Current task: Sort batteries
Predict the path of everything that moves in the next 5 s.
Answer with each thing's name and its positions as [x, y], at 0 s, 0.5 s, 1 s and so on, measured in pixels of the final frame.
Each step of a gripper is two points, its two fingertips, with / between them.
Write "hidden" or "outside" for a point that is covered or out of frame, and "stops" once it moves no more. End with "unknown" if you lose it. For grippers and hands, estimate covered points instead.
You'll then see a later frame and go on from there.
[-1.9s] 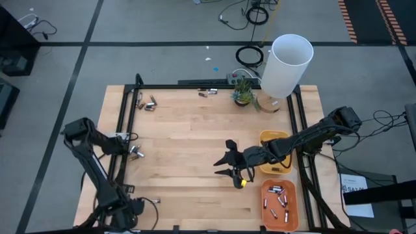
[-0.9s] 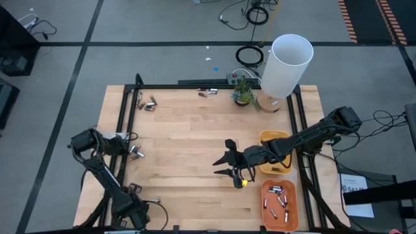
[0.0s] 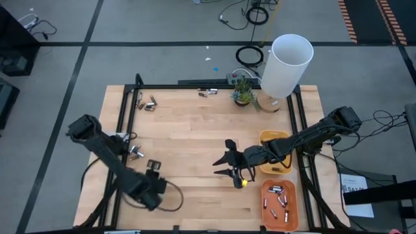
silver battery: hidden hidden hidden [211, 166] [241, 184] [269, 200] [277, 206] [280, 210] stops
robot's left gripper: [156, 177]/[155, 182] [170, 164]/[167, 169] [174, 163]/[172, 164] [202, 164]/[201, 166] [241, 182]/[240, 185] [274, 202]/[273, 204] [279, 200]/[276, 206] [267, 197]/[263, 205] [189, 185]/[184, 193] [162, 194]/[162, 203] [157, 198]/[157, 206]
robot's right gripper: [213, 172]/[212, 165] [216, 173]/[216, 166] [217, 173]/[216, 166] [236, 169]/[237, 163] [249, 151]/[252, 146] [252, 157]/[255, 151] [253, 157]/[256, 151] [253, 157]/[256, 151] [251, 159]/[254, 153] [249, 163]/[251, 157] [247, 168]/[249, 162]

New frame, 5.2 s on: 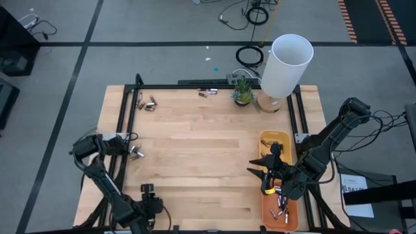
silver battery: hidden hidden [229, 198] [260, 202] [272, 200] [276, 204] [278, 208] stops
robot's left gripper: [157, 198]/[157, 207] [166, 193]/[166, 196] [220, 201]/[220, 203] [264, 201]/[263, 204] [275, 197]/[274, 201] [273, 193]/[270, 202] [244, 173]/[241, 181] [220, 150]/[221, 160] [199, 145]/[198, 153] [162, 131]/[165, 139] [142, 152]/[145, 160]
robot's right gripper: [247, 168]/[249, 162] [247, 168]/[249, 162] [247, 167]/[249, 161] [247, 164]/[249, 158] [248, 165]/[250, 159] [247, 159]/[250, 153] [253, 147]/[256, 142] [255, 139]/[259, 135] [254, 133]/[258, 130] [240, 134]/[243, 130] [224, 142]/[227, 136]

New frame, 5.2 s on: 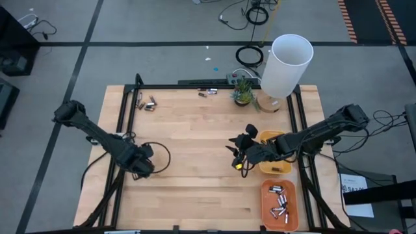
silver battery: hidden hidden hidden hidden hidden hidden [199, 182] [237, 175] [249, 188] [261, 201] [272, 215]
black and copper battery: hidden hidden hidden [133, 160] [134, 164] [135, 171] [136, 176] [136, 181] [137, 186] [138, 190] [138, 194]
robot's left gripper: [135, 155]/[138, 162] [142, 156]/[145, 163] [139, 151]/[142, 158] [141, 152]/[142, 159] [146, 152]/[147, 153] [160, 161]/[160, 162] [200, 181]/[200, 183] [239, 177]/[238, 179] [264, 201]/[263, 203] [271, 195]/[270, 200] [260, 192]/[256, 201]
robot's right gripper: [226, 145]/[228, 140] [226, 148]/[228, 143] [226, 149]/[228, 144] [226, 150]/[228, 144] [226, 151]/[229, 146] [227, 153]/[229, 148] [231, 155]/[234, 150] [241, 150]/[244, 144] [243, 148]/[247, 142] [244, 149]/[247, 143] [243, 152]/[246, 146]

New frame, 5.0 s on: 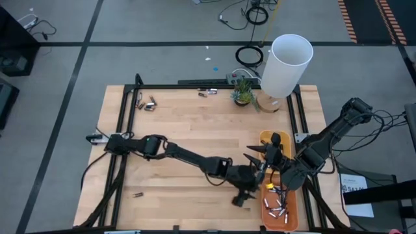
black and copper battery: [138, 194] [138, 193] hidden hidden hidden hidden hidden hidden [199, 131] [198, 136] [199, 135]
robot's left gripper: [260, 192]/[256, 201] [213, 182]/[210, 190] [160, 175]/[160, 184] [139, 183]/[140, 192] [138, 187]/[139, 193] [151, 182]/[151, 184] [180, 164]/[180, 166] [202, 140]/[202, 143] [202, 127]/[201, 128] [199, 137]/[198, 139] [201, 140]/[200, 142]
robot's right gripper: [243, 152]/[246, 146] [245, 156]/[248, 149] [245, 156]/[248, 149] [243, 151]/[246, 144] [243, 150]/[246, 144] [243, 150]/[246, 144] [243, 152]/[246, 147] [229, 151]/[232, 145] [214, 134]/[216, 129] [208, 138]/[211, 133] [201, 146]/[203, 139]

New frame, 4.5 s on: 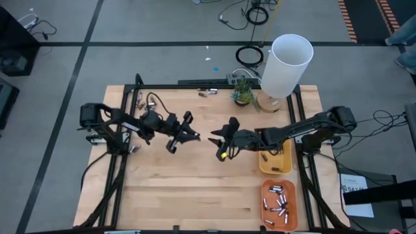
robot's left gripper: [199, 137]/[198, 139] [201, 140]/[200, 142] [203, 137]/[202, 139] [204, 135]/[204, 137] [205, 134]/[204, 137] [207, 130]/[205, 135] [206, 127]/[206, 132] [206, 127]/[206, 132] [206, 127]/[206, 132] [195, 134]/[195, 138] [147, 138]/[150, 142]
robot's right gripper: [208, 138]/[211, 133] [201, 146]/[203, 139] [200, 143]/[203, 132] [200, 138]/[202, 131] [201, 136]/[202, 135] [215, 130]/[216, 129] [268, 144]/[268, 144] [271, 149]/[272, 148] [269, 151]/[274, 147] [259, 139]/[263, 135] [225, 145]/[227, 139]

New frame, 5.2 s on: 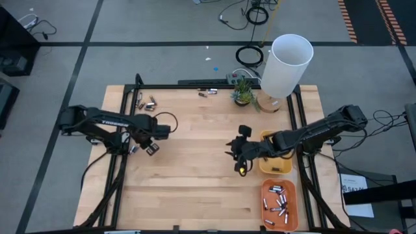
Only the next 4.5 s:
black and copper battery: [136, 150] [136, 150] [136, 150] [136, 150] hidden [196, 144] [197, 149] [205, 149] stops
robot's left gripper: [139, 141]/[142, 144] [136, 145]/[139, 148] [138, 149]/[141, 153] [142, 147]/[142, 149] [172, 137]/[173, 139] [199, 140]/[199, 142] [197, 147]/[196, 150] [205, 148]/[204, 151] [207, 148]/[207, 151] [208, 146]/[207, 149]
robot's right gripper: [225, 152]/[226, 146] [226, 160]/[227, 153] [227, 160]/[227, 153] [226, 160]/[227, 153] [226, 158]/[227, 152] [214, 158]/[215, 151] [204, 153]/[207, 141] [204, 156]/[205, 143] [205, 156]/[206, 145] [205, 152]/[206, 146]

